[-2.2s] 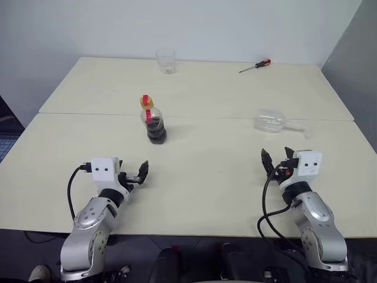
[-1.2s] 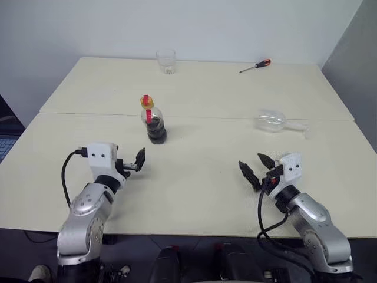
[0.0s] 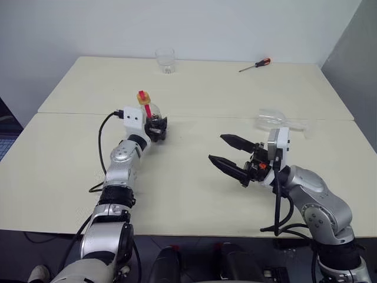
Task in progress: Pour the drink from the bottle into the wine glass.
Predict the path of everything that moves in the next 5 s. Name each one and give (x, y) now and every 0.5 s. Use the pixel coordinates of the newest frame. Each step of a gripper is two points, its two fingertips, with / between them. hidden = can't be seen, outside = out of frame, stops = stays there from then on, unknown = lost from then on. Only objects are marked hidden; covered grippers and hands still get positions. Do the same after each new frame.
plastic bottle of dark drink: (153, 119) (155, 119) (162, 122) (175, 126) (179, 128) (185, 135) (192, 146) (193, 146) (187, 137) (188, 136) (189, 134)
yellow bottle cap with red tape: (143, 97) (150, 97) (159, 97) (173, 97) (179, 99) (186, 105) (192, 114) (190, 112) (183, 105) (186, 104) (190, 102)
left gripper: (143, 116)/(166, 117) (147, 116)/(169, 119) (158, 117)/(177, 124) (175, 119)/(192, 129) (180, 121)/(196, 132) (189, 129)/(202, 140) (200, 141)/(211, 153) (201, 141)/(213, 153) (193, 130)/(206, 142) stops
right gripper: (209, 156)/(220, 136) (205, 147)/(218, 128) (186, 124)/(201, 107) (162, 103)/(178, 88) (160, 100)/(172, 90) (166, 105)/(170, 97) (170, 124)/(168, 107) (170, 126)/(170, 102) (168, 105)/(179, 85) (169, 104)/(178, 90) (170, 102)/(176, 95)

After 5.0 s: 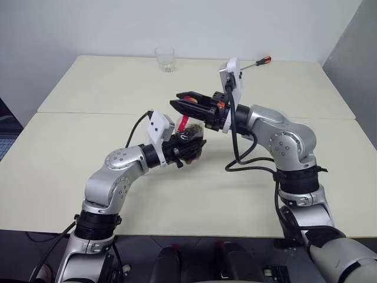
plastic bottle of dark drink: (189, 134) (189, 151) (185, 151) (179, 146) (182, 142) (184, 142) (185, 141) stops
yellow bottle cap with red tape: (190, 102) (188, 119) (182, 119) (176, 114) (181, 112) (184, 111) (186, 110) (187, 110) stops
left gripper: (193, 129)/(207, 140) (200, 147)/(210, 161) (194, 145)/(205, 159) (186, 138)/(197, 150) (187, 136)/(200, 148) stops
right gripper: (170, 102)/(176, 95) (170, 126)/(168, 114) (171, 124)/(174, 106) (173, 116)/(184, 91) (165, 115)/(180, 91) (181, 113)/(196, 93) (195, 116)/(208, 97) (190, 115)/(202, 97) (201, 115)/(212, 98) (194, 123)/(201, 106) (198, 118)/(207, 101)

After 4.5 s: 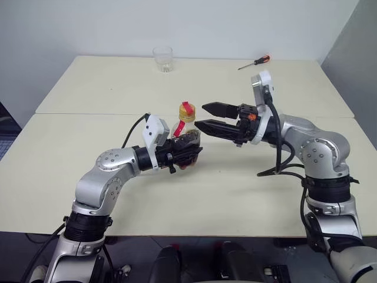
plastic bottle of dark drink: (186, 140) (186, 140) (187, 140) (187, 140) (187, 139) (187, 139) (187, 142) (187, 145) (176, 141) (149, 126) (122, 112)
yellow bottle cap with red tape: (187, 108) (189, 108) (191, 108) (191, 108) (190, 106) (191, 106) (209, 121) (227, 136) (240, 148) hidden hidden
left gripper: (190, 136)/(203, 148) (190, 136)/(203, 148) (191, 136)/(204, 147) (191, 135)/(204, 147) (191, 134)/(204, 146) (191, 134)/(204, 146) (192, 137)/(204, 149) (192, 141)/(204, 153) (180, 137)/(193, 148) (148, 125)/(166, 132) (116, 112)/(138, 116)
right gripper: (194, 123)/(201, 106) (198, 118)/(207, 101) (201, 113)/(213, 97) (200, 114)/(209, 99) (186, 106)/(194, 94) (177, 109)/(187, 94) (197, 124)/(204, 112) (217, 139)/(221, 129) (225, 149)/(232, 140) (212, 149)/(221, 134) (199, 149)/(211, 128)

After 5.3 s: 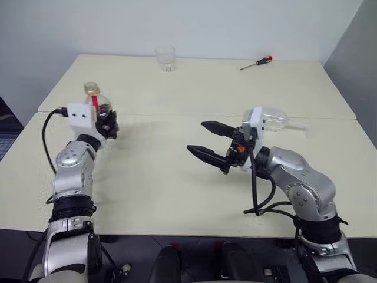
plastic bottle of dark drink: (99, 110) (105, 116) (107, 121) (108, 124) (109, 124) (109, 124) (107, 124) (108, 124) (106, 125) (105, 126) (94, 129)
yellow bottle cap with red tape: hidden hidden hidden hidden hidden (256, 157) (254, 156) (256, 156) (254, 156) (254, 156) (246, 154)
clear wine glass: (280, 121) (280, 121) (280, 121) (280, 121) (280, 121) (280, 121) (280, 121) (280, 121) (278, 121) (281, 113) (239, 100)
left gripper: (91, 110)/(115, 111) (97, 115)/(119, 116) (100, 120)/(123, 121) (107, 128)/(132, 130) (139, 140)/(160, 150) (174, 147)/(191, 167) (185, 144)/(199, 165) (193, 141)/(206, 163) (192, 141)/(207, 162) (191, 140)/(206, 161) (184, 139)/(199, 158)
right gripper: (187, 147)/(201, 123) (175, 143)/(191, 122) (173, 142)/(190, 121) (180, 140)/(197, 121) (214, 129)/(234, 121) (256, 126)/(279, 124) (289, 147)/(311, 130) (289, 131)/(310, 116) (282, 124)/(300, 109) (287, 121)/(293, 115) (240, 114)/(246, 110)

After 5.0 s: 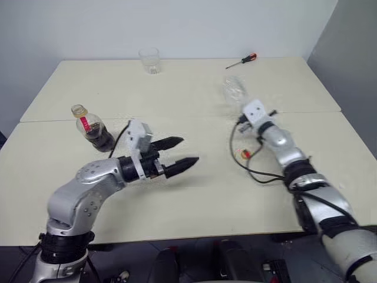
plastic bottle of dark drink: (94, 129) (110, 123) (110, 123) (112, 123) (110, 123) stops
yellow bottle cap with red tape: (246, 154) hidden (256, 157) (258, 157) (256, 157) (256, 157) (254, 156) hidden hidden hidden hidden
clear wine glass: (239, 100) (196, 89) (193, 110) (206, 117) stops
left gripper: (184, 139)/(199, 158) (159, 140)/(178, 152) (148, 145)/(170, 155) (135, 144)/(158, 153) (137, 141)/(160, 150) (137, 140)/(160, 149) (107, 136)/(133, 139) (84, 127)/(114, 126) (97, 127)/(123, 129) (100, 123)/(127, 124) (101, 121)/(124, 124)
right gripper: (240, 114)/(246, 110) (194, 106)/(201, 104) (191, 123)/(199, 122) (200, 129)/(209, 128) (199, 134)/(210, 129) (202, 139)/(215, 131) (219, 153)/(231, 139) (205, 166)/(214, 146) (201, 163)/(211, 144) (200, 160)/(210, 141) (200, 158)/(210, 140)

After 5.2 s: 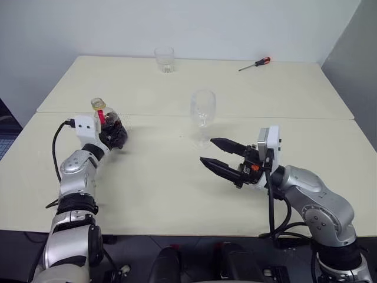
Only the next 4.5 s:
plastic bottle of dark drink: (110, 122) (138, 95) (164, 74) (169, 77) (173, 77) (175, 76) (176, 76) (175, 72) (174, 68) (173, 67)
left gripper: (101, 121)/(122, 124) (131, 91)/(148, 98) (161, 68)/(176, 80) (167, 68)/(177, 83) (172, 65)/(179, 83) (173, 64)/(176, 83) (174, 64)/(174, 83) (176, 59)/(173, 78) (177, 54)/(171, 74) (176, 54)/(171, 73)
right gripper: (200, 157)/(210, 140) (211, 132)/(221, 116) (220, 107)/(230, 93) (213, 103)/(224, 89) (210, 100)/(220, 85) stops

